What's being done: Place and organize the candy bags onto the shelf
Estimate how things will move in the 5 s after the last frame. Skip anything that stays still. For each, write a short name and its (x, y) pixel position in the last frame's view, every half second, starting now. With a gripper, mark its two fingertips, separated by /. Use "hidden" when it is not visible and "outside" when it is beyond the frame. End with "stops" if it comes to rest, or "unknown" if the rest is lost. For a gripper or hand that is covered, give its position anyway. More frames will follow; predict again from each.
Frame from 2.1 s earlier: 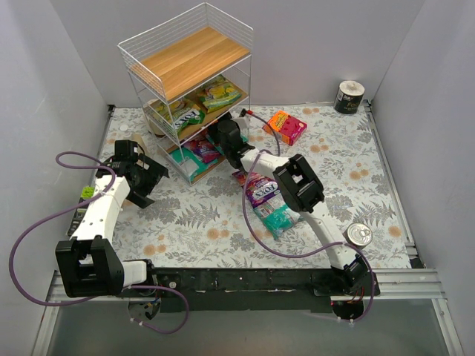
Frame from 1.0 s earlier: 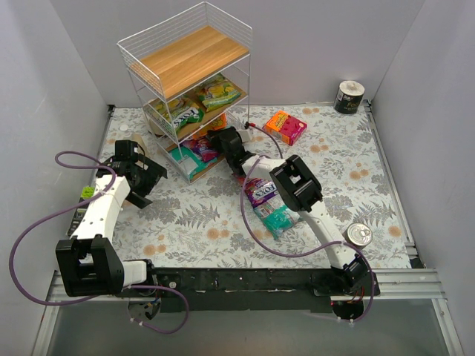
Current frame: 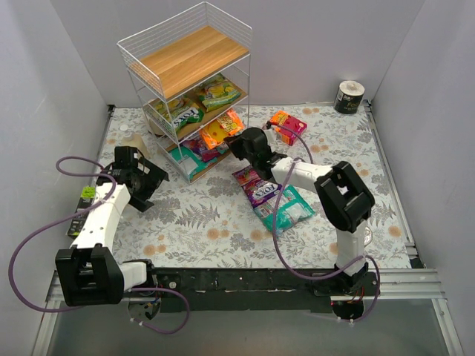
orange candy box: (222, 129) (267, 150) (326, 169) (333, 173) stops
teal candy bag: (284, 211) (284, 211) (284, 211) (284, 211) (282, 212) (263, 220) (256, 223) (248, 215) (248, 179) (240, 116) (227, 52)
robot's left gripper: (152, 203)/(167, 180) (156, 205)/(171, 183) (159, 204)/(174, 182) (169, 221)/(183, 199) (180, 231)/(195, 211) (188, 233)/(204, 215) (192, 232)/(208, 215) (188, 230)/(205, 212) (185, 232)/(203, 213) stops
robot's right gripper: (227, 139)/(227, 139) (270, 162)/(270, 162) (328, 161)/(334, 181) (307, 173)/(322, 183) (294, 197)/(307, 203) (267, 216)/(282, 221) (260, 220)/(274, 223) (264, 224)/(264, 224) (256, 171)/(256, 171) (248, 113)/(248, 113) (236, 47)/(236, 47)

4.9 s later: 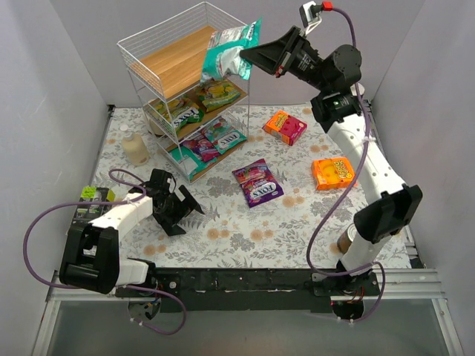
teal candy bag: (230, 52) (212, 50) (206, 47) (200, 50) (210, 47) (214, 47) stops
robot's right gripper: (241, 51)/(241, 51) (220, 40)/(220, 40) (215, 45)/(215, 45) (208, 54)/(208, 54) (218, 55)/(218, 55) (216, 44)/(226, 59) (235, 75)/(253, 91) (290, 157)/(309, 169) (279, 187)/(292, 204) (263, 184)/(270, 204) (262, 185)/(265, 195)

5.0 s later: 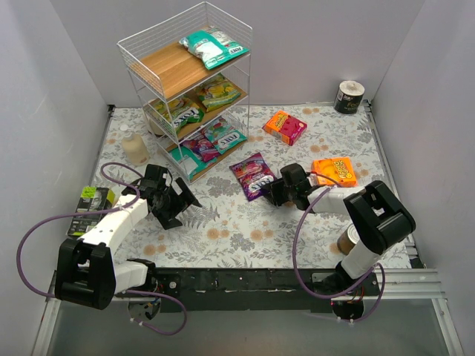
purple candy bag: (254, 177) (257, 176) (259, 179) (260, 179) (260, 179) (260, 179) (255, 177) (257, 165) (251, 110) (233, 53) (186, 55)
robot's right gripper: (263, 187)/(266, 194) (269, 189)/(269, 189) (272, 169)/(272, 169) (268, 128)/(276, 139) (272, 170)/(286, 182) (269, 181)/(283, 192) (268, 184)/(268, 184) (265, 167)/(265, 167) (259, 110)/(259, 110) (251, 45)/(251, 45) (190, 57)/(190, 57)

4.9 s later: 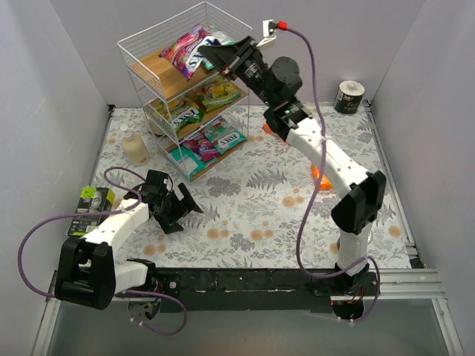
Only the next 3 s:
purple candy bag: (190, 52) (169, 67) stops
robot's left gripper: (183, 228)/(202, 211) (183, 228)/(202, 211) (182, 228)/(202, 212) (181, 229)/(200, 212) (175, 208)/(194, 193) (166, 198)/(187, 184) (166, 196)/(187, 182)
robot's right gripper: (200, 48)/(200, 48) (178, 70)/(178, 70) (179, 68)/(183, 72) (195, 71)/(202, 77) (255, 124)/(274, 130) (313, 178)/(335, 186) (321, 177)/(343, 186)

